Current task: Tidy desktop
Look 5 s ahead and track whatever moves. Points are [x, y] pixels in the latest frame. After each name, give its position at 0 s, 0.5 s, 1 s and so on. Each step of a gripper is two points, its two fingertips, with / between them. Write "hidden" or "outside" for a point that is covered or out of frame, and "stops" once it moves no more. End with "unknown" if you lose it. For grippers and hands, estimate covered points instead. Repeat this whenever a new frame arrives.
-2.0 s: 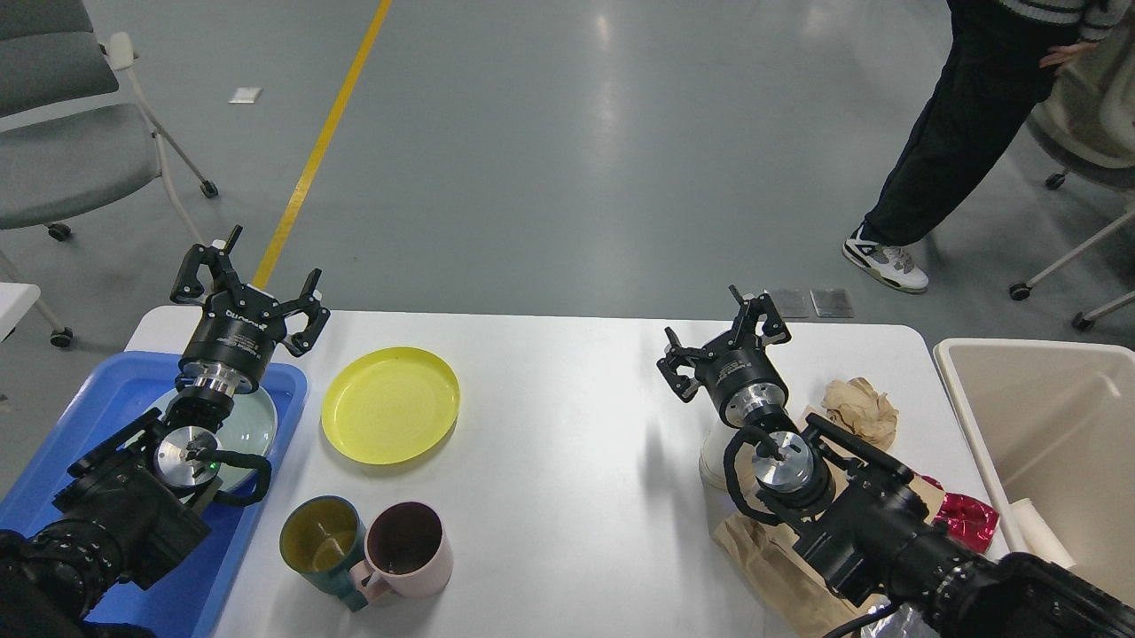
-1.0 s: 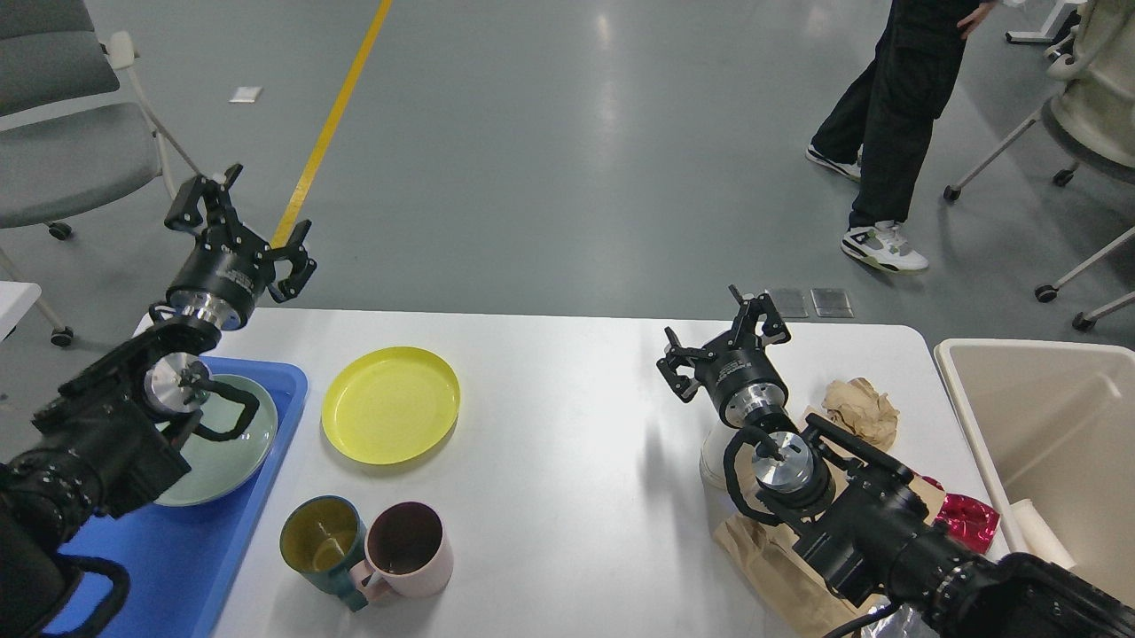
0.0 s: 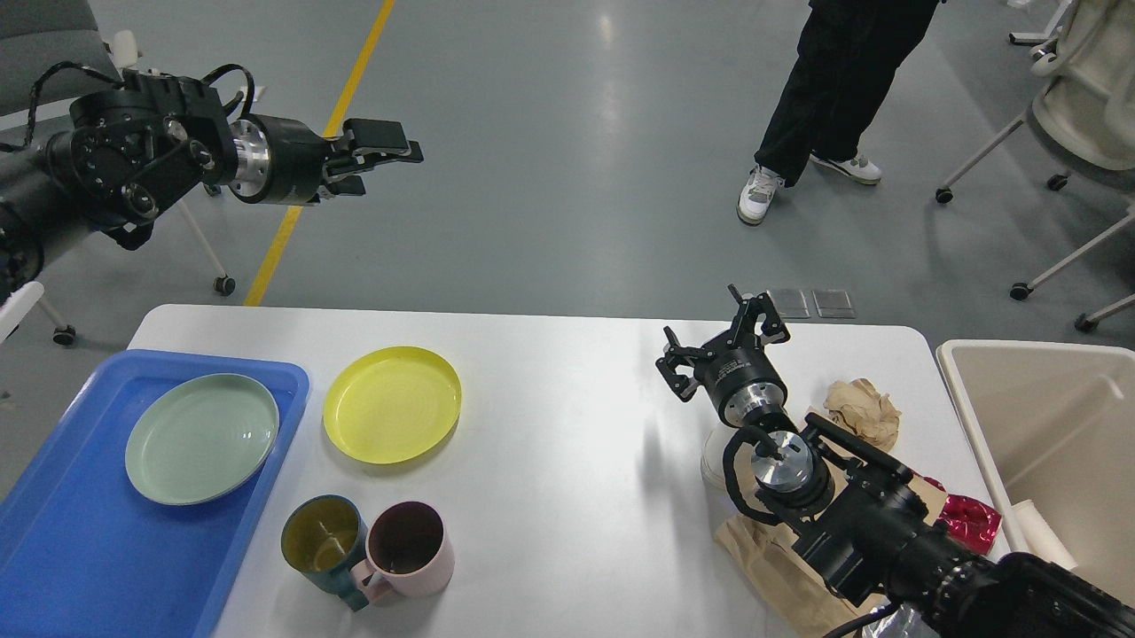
robot's left gripper: [408, 144]/[354, 175] [411, 272]/[343, 283] [444, 333]/[375, 339] [469, 358]/[401, 358] [469, 368]/[401, 369] [470, 428]/[399, 431] [395, 506]/[319, 496] [374, 528]/[299, 514] [379, 532]/[311, 519] [328, 506]/[253, 495] [305, 523]/[233, 508]

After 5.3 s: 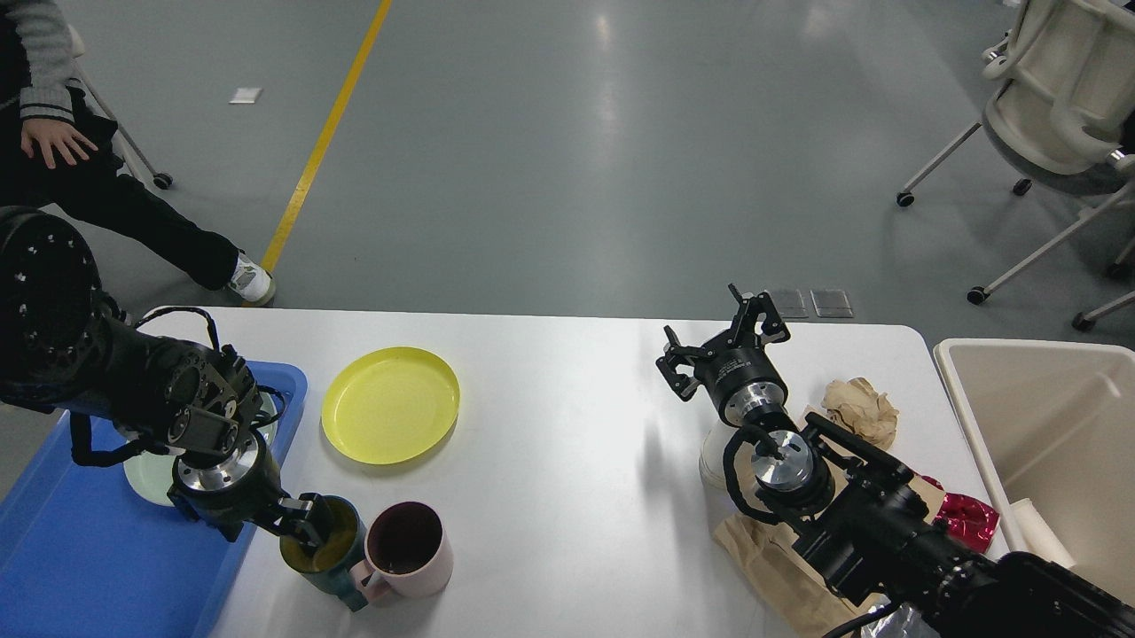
dark teal mug: [324, 549] [324, 549] [324, 549] [320, 557] [309, 555] [218, 535] [91, 512] [41, 554] [25, 568] stops
robot's left gripper: [309, 539]/[239, 524] [317, 552]/[262, 542] [308, 551]/[261, 541] [294, 554]/[294, 554] [285, 553]/[285, 553] [213, 514]/[213, 514] [43, 501]/[43, 501] outside [5, 561]/outside outside [105, 442]/[7, 470]

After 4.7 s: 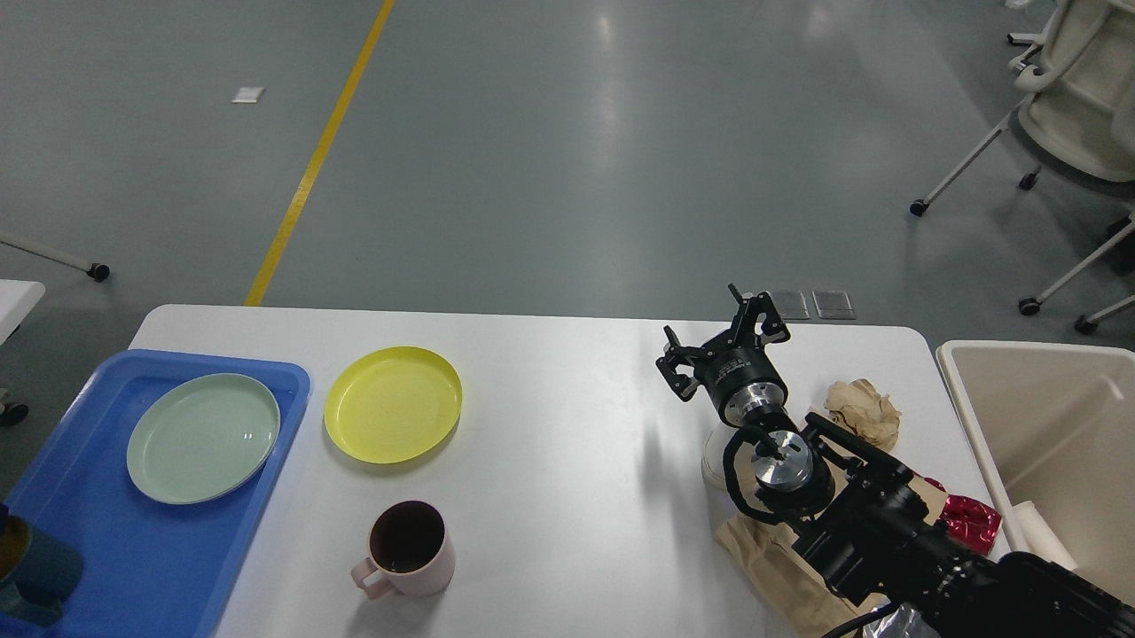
pink mug: [404, 549] [404, 549] [404, 549] [404, 549] [404, 549] [375, 543] [299, 528] [170, 490] [129, 550] [104, 584] [103, 588]
robot's left gripper: outside [175, 439]/[86, 463] [352, 506]/[276, 517] [398, 538]/[324, 547] [406, 550]/[344, 556] [382, 566]/[382, 566] [358, 570]/[358, 570] [143, 500]/[143, 500] [96, 594]/[96, 594] [116, 583]/[18, 588] [117, 571]/[16, 580]

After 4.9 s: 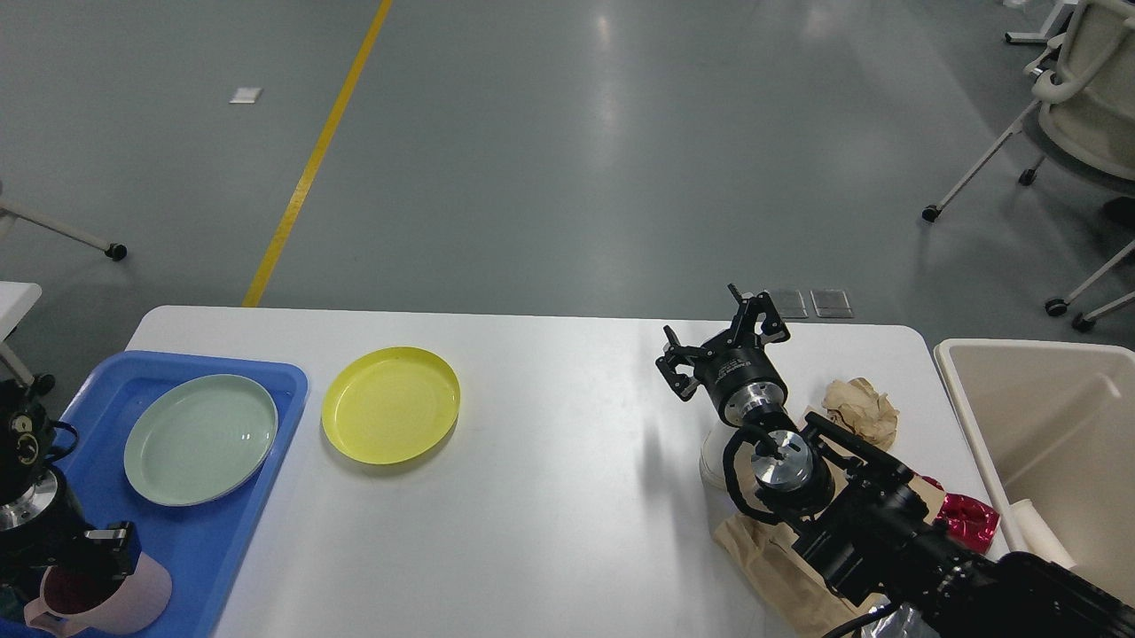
yellow plate: [390, 406] [390, 406] [390, 406] [390, 406] [396, 405] [403, 405] [320, 406] [217, 405] [170, 412] [187, 426] [200, 438]
robot's left gripper: [117, 581]/[18, 586] [180, 431]/[91, 458] [287, 426]/[232, 478] [362, 429]/[324, 485] [365, 438]/[357, 454] [363, 461]/[363, 461] [296, 450]/[296, 450] [50, 381]/[50, 381] [88, 444]/[88, 444] [129, 434]/[53, 481] [128, 425]/[53, 472]

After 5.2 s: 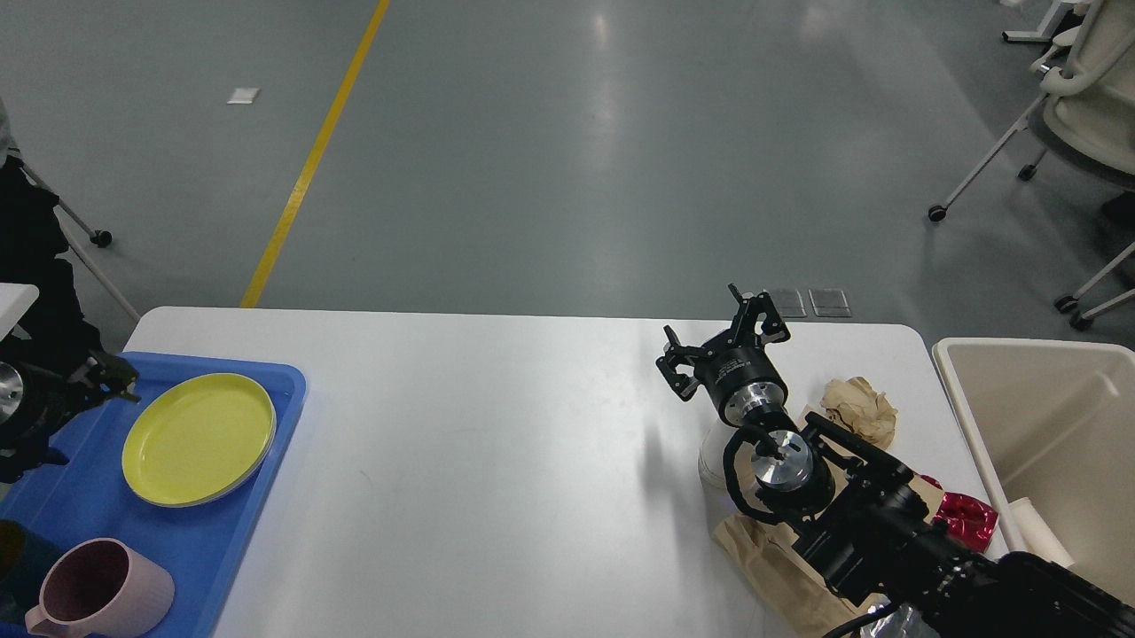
robot's left gripper: [125, 406]/[54, 460] [124, 216]/[127, 296] [219, 182]/[251, 255] [225, 122]/[290, 179] [224, 160]/[287, 212] [219, 178]/[282, 228] [268, 267]/[328, 306] [172, 245]/[253, 263] [138, 246]/[224, 257] [121, 253]/[208, 263] [128, 242]/[214, 258]

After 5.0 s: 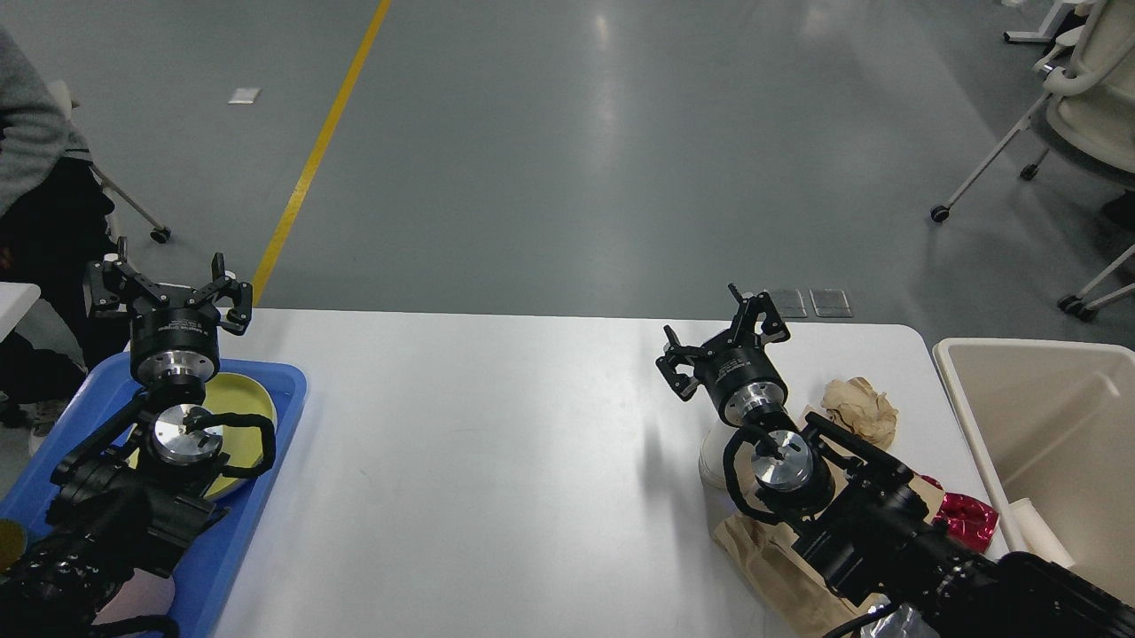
robot's left gripper: [128, 242]/[214, 258] [192, 222]/[263, 261] [228, 211]/[281, 262] [237, 207]/[295, 256] [272, 222]/[338, 266] [277, 232]/[344, 275] [262, 241]/[336, 273] [275, 243]/[348, 275] stops
robot's right gripper: [724, 283]/[666, 322] [724, 284]/[667, 322] [724, 283]/[666, 322] [724, 283]/[666, 322] [724, 284]/[666, 322] [724, 284]/[666, 323] [724, 284]/[667, 322] [731, 281]/[672, 317] [736, 222]/[676, 262] [817, 67]/[762, 131] [740, 75]/[780, 128]

